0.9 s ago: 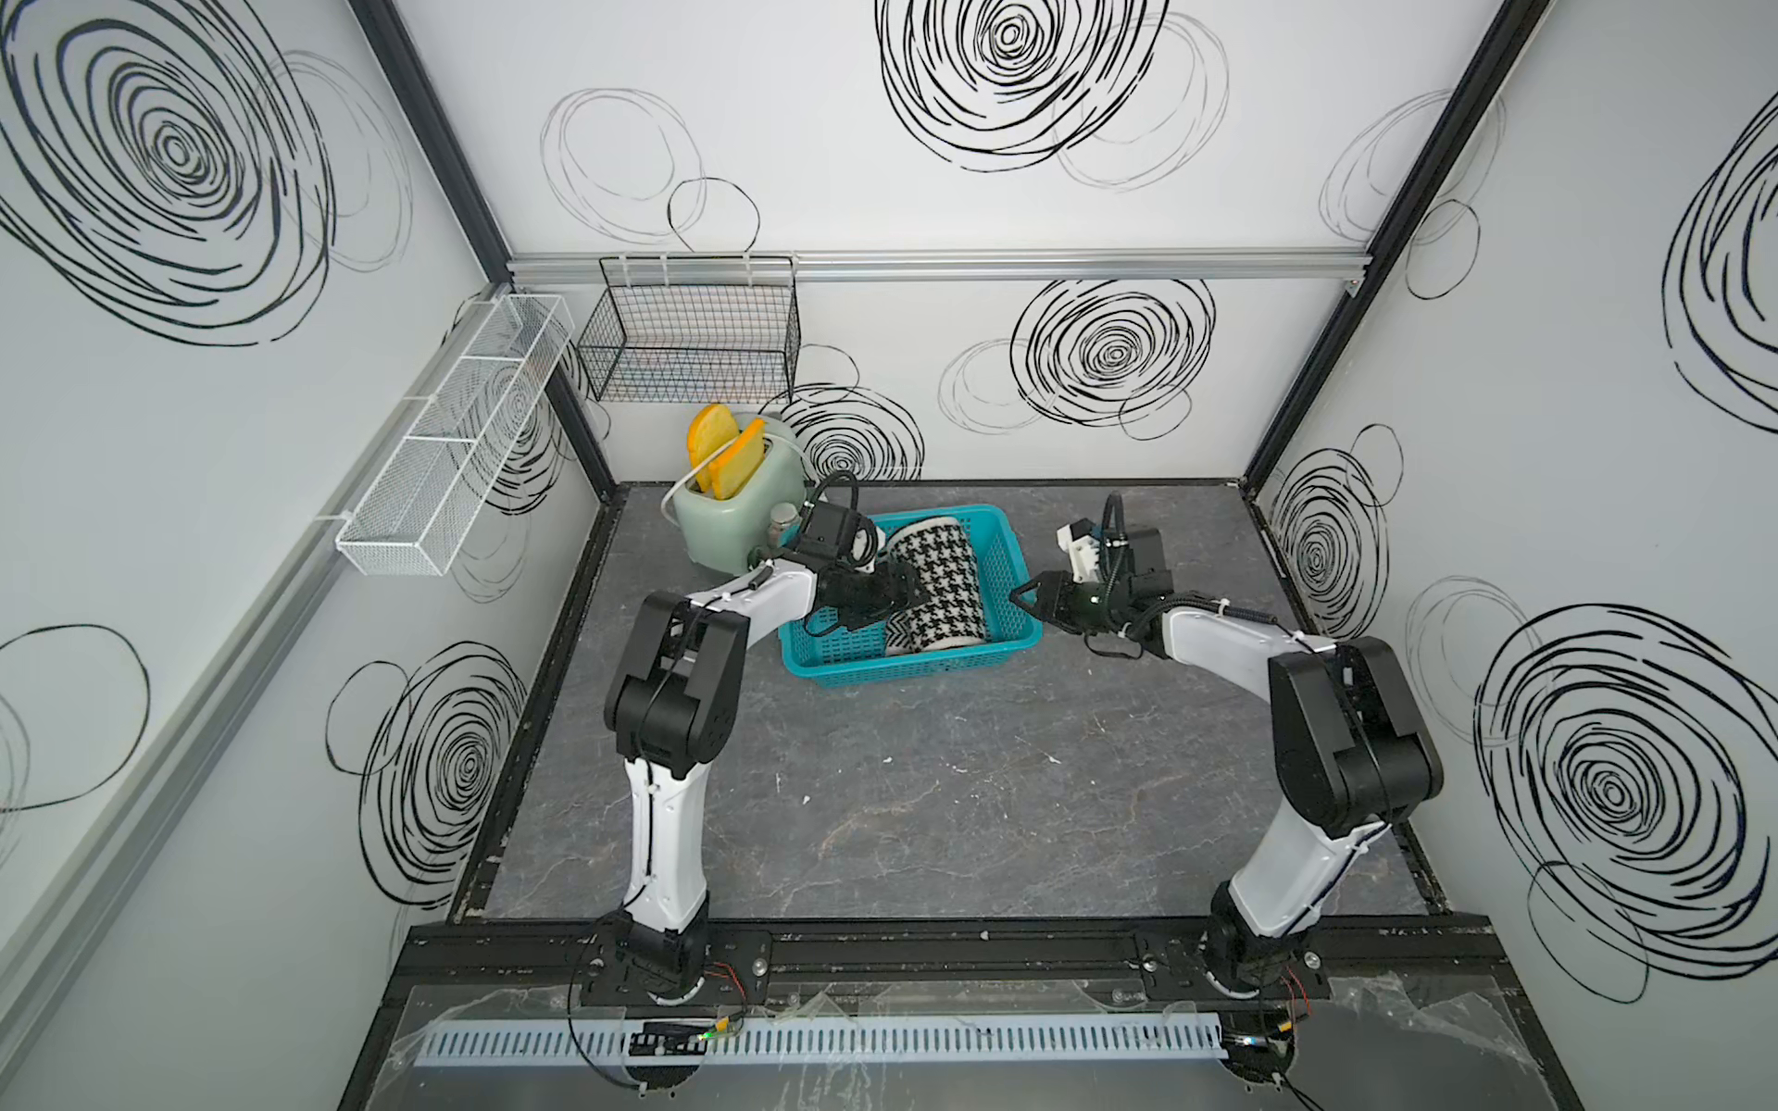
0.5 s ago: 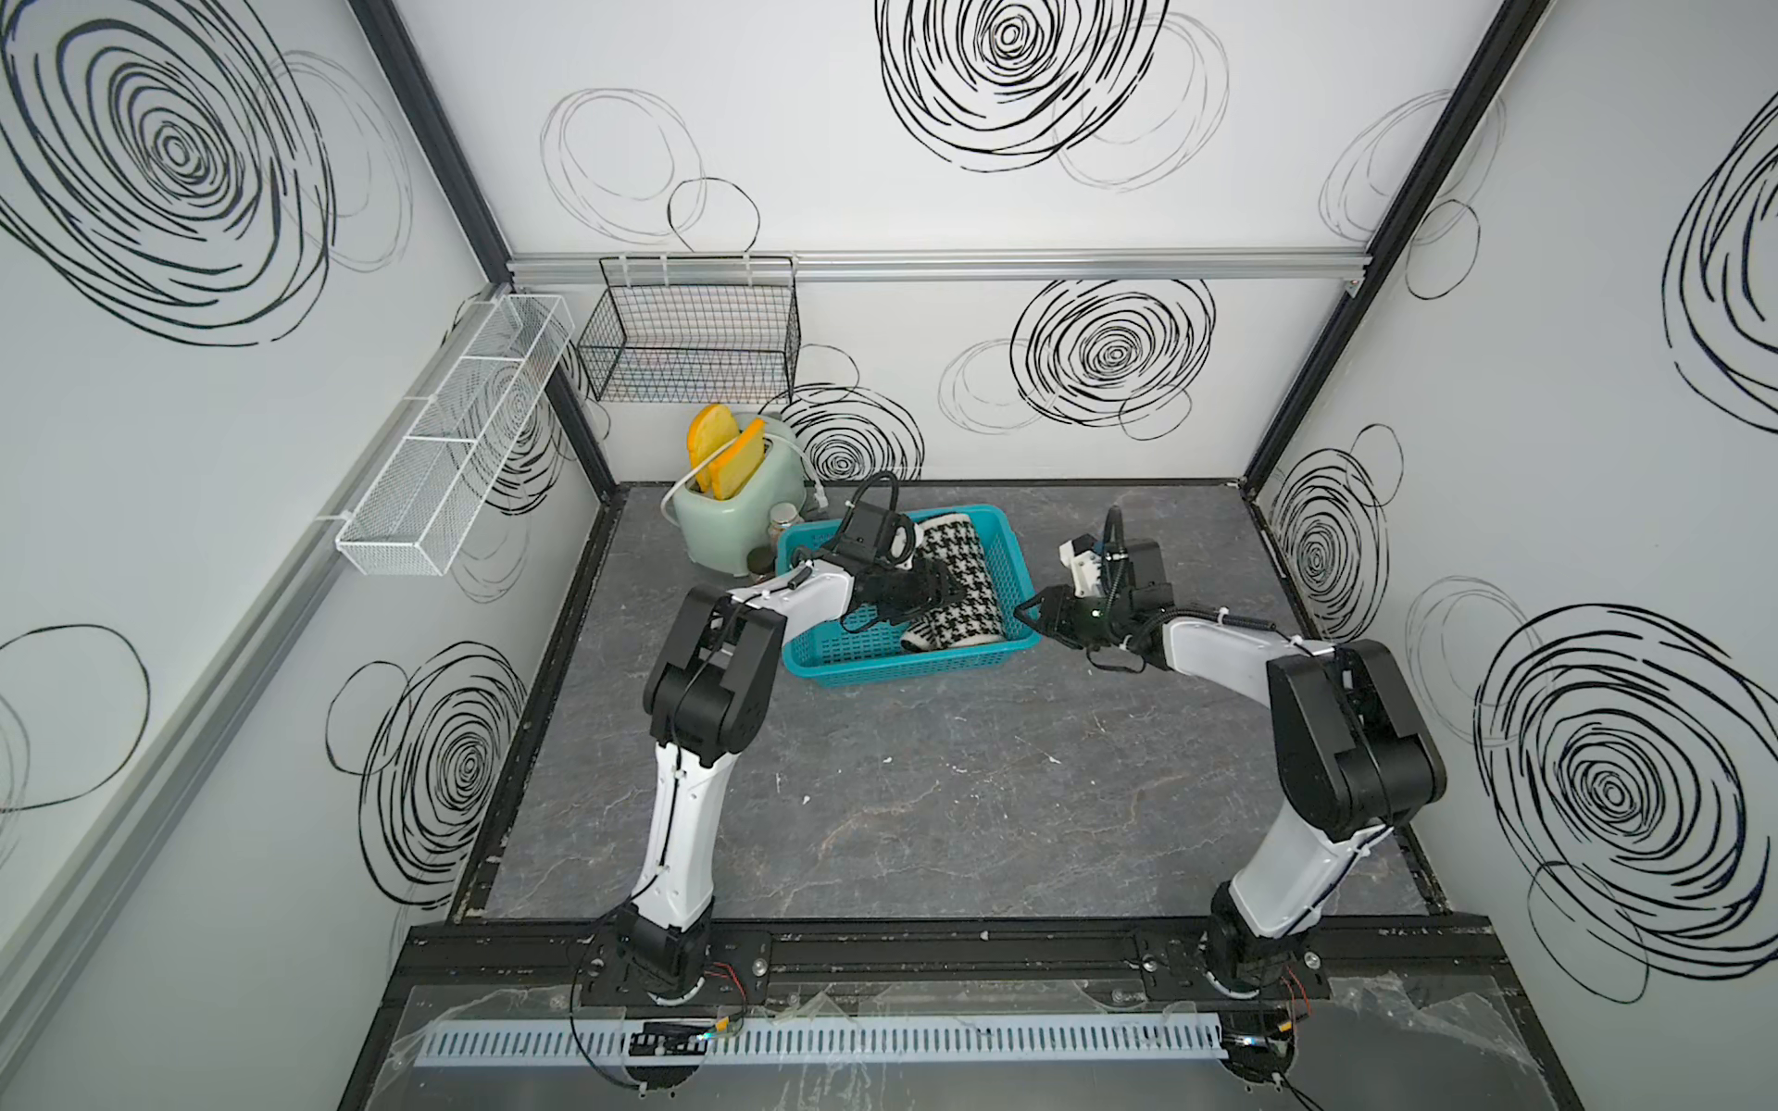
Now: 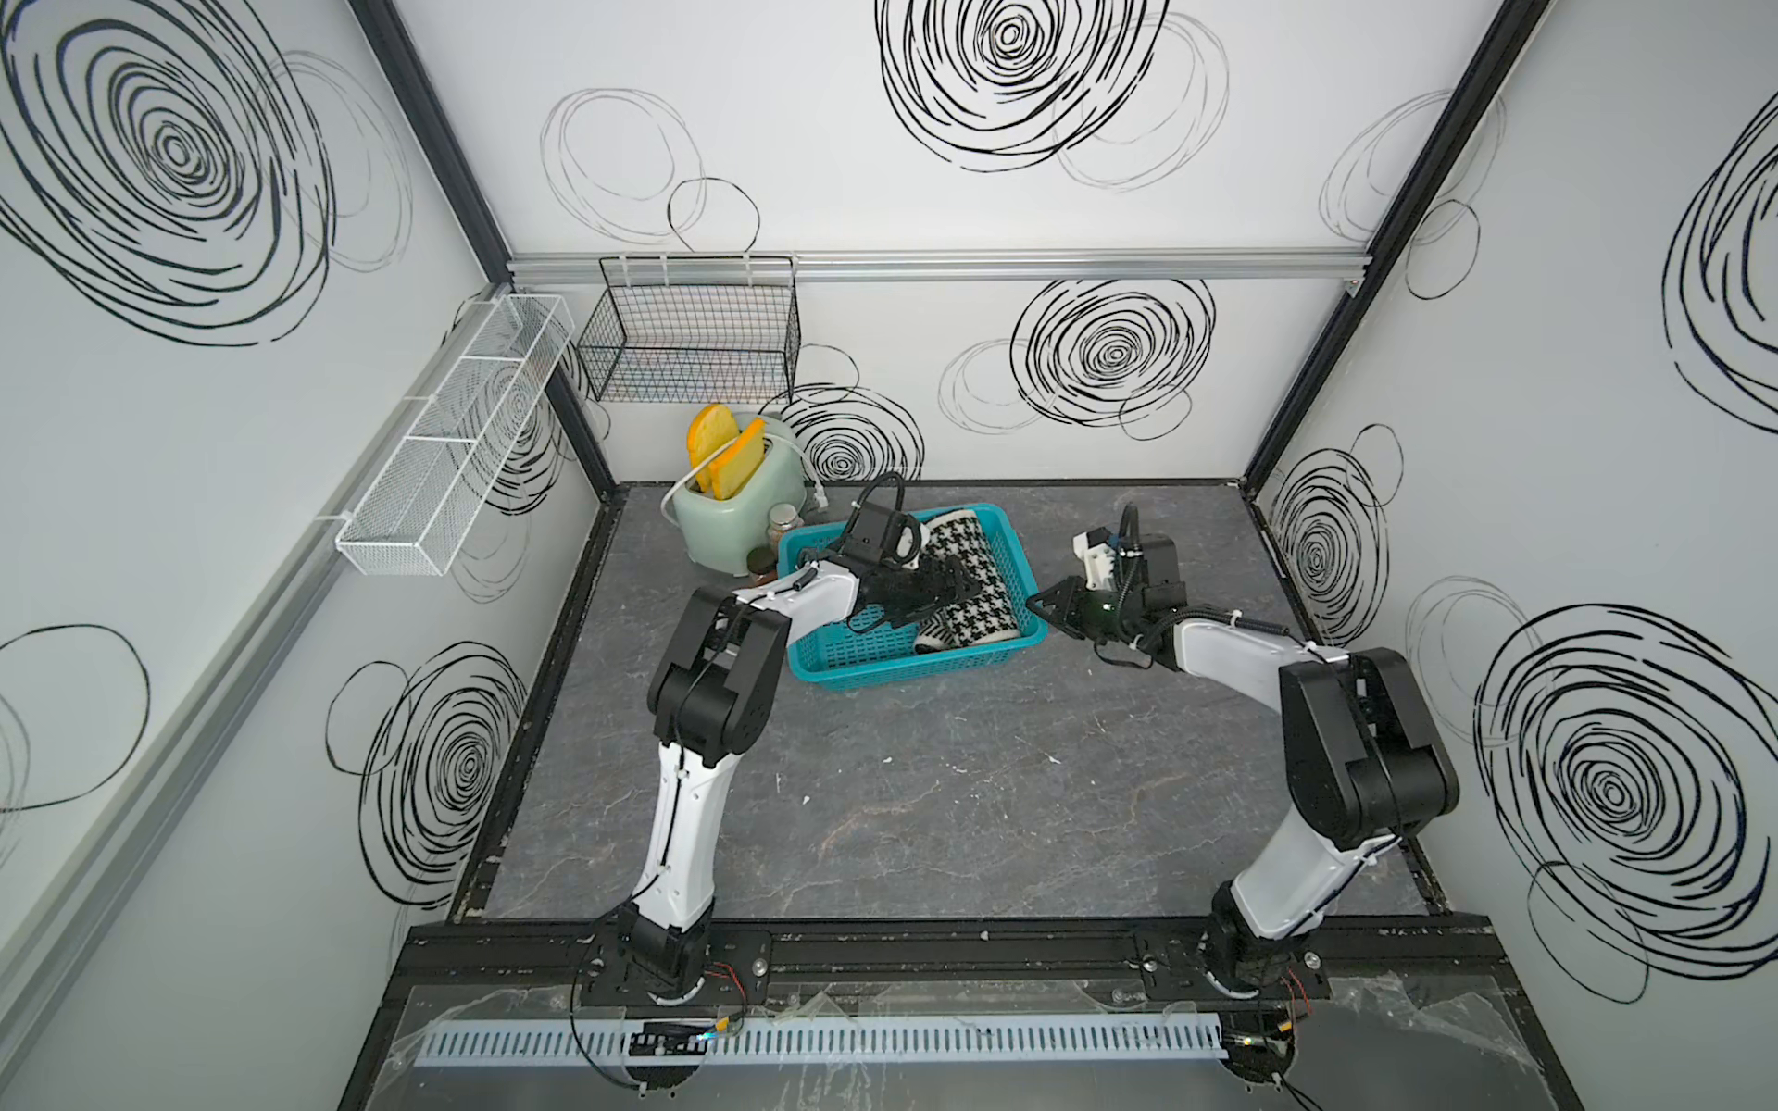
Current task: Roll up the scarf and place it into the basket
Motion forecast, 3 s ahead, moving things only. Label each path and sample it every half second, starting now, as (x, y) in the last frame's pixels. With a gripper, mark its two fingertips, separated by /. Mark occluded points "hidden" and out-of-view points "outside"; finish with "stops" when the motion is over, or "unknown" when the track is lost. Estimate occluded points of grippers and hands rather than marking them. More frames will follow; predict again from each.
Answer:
black and white houndstooth scarf: (964, 578) (959, 578) (993, 555) stops
teal plastic basket: (911, 597) (914, 597) (951, 569) stops
left gripper: (967, 592)/(959, 564) (920, 580)/(908, 547) (887, 624)/(867, 593) (797, 605)/(781, 571) (736, 631)/(726, 590) (746, 697)/(738, 648) (763, 683)/(755, 629)
right gripper: (1025, 603)/(1031, 597) (1022, 603)/(1028, 597) (1059, 584)/(1065, 579) (1114, 584)/(1117, 553) (1147, 624)/(1145, 574) (1140, 682)/(1136, 632) (1135, 685)/(1136, 635)

